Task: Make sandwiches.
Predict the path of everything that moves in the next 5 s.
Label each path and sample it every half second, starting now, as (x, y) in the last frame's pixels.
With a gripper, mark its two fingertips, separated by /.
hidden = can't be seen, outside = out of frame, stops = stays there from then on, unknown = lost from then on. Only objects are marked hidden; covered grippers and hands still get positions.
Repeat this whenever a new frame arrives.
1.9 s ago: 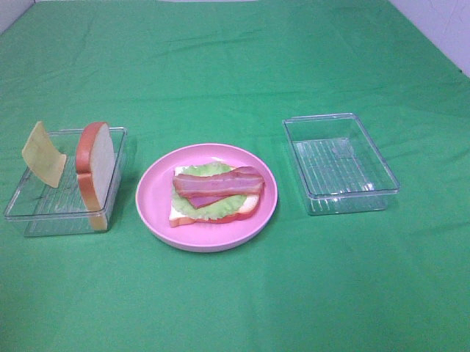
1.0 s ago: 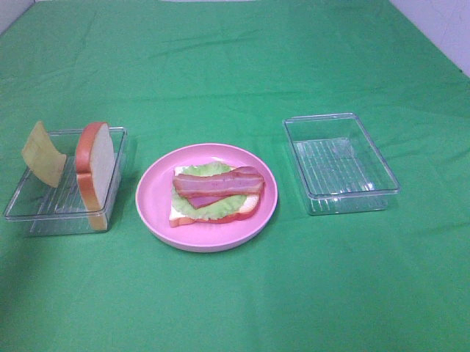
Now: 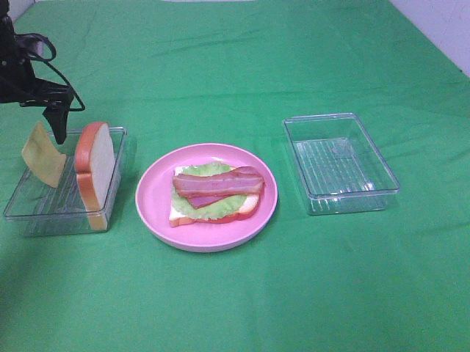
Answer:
yellow cheese slice: (44, 155) (44, 155) (44, 155) (44, 155) (43, 154) (60, 100) (80, 38) (206, 74) (232, 145) (236, 172) (227, 176)
left gripper: (60, 144)/(0, 142) (59, 154)/(0, 152) (49, 154)/(7, 152) (44, 153)/(12, 152) (32, 153)/(19, 149) (50, 99)/(39, 94) (71, 36)/(61, 32) (197, 73)/(188, 69) (227, 143)/(220, 140) (231, 168)/(224, 165) (215, 174)/(209, 170)

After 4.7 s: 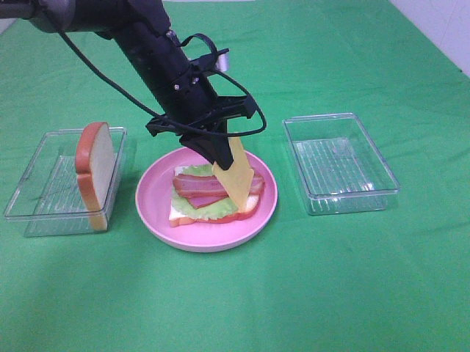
yellow cheese slice: (233, 172) (224, 177) (211, 185) stops
white bread slice: (95, 175) (95, 175) (95, 175) (95, 175) (95, 175) (95, 175) (95, 175) (95, 175) (94, 176) (91, 177) (83, 146)
left gripper: (226, 169)/(220, 166) (210, 176)/(204, 172) (217, 169)/(178, 165) (218, 102)/(151, 98) (184, 125)/(114, 120) (149, 148)/(76, 143) (125, 169)/(50, 163) (121, 180)/(50, 171) (112, 177)/(64, 167) (100, 174)/(75, 163) (91, 142)/(65, 130)

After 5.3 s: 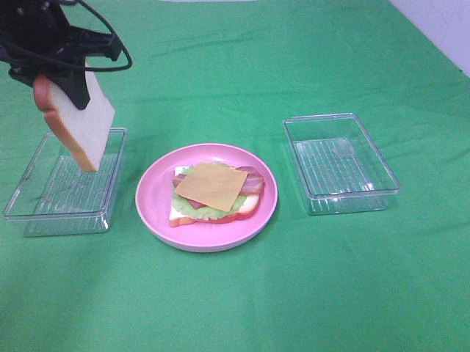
white bread slice: (76, 114) (133, 134) (190, 153) (212, 165) (209, 173) (204, 178) stops
left gripper: (82, 109)/(54, 98) (137, 129)/(110, 125) (192, 148)/(165, 152) (217, 155)/(179, 167) (222, 155)/(166, 174) (182, 148)/(119, 159) (102, 114)/(38, 115) outside outside outside outside

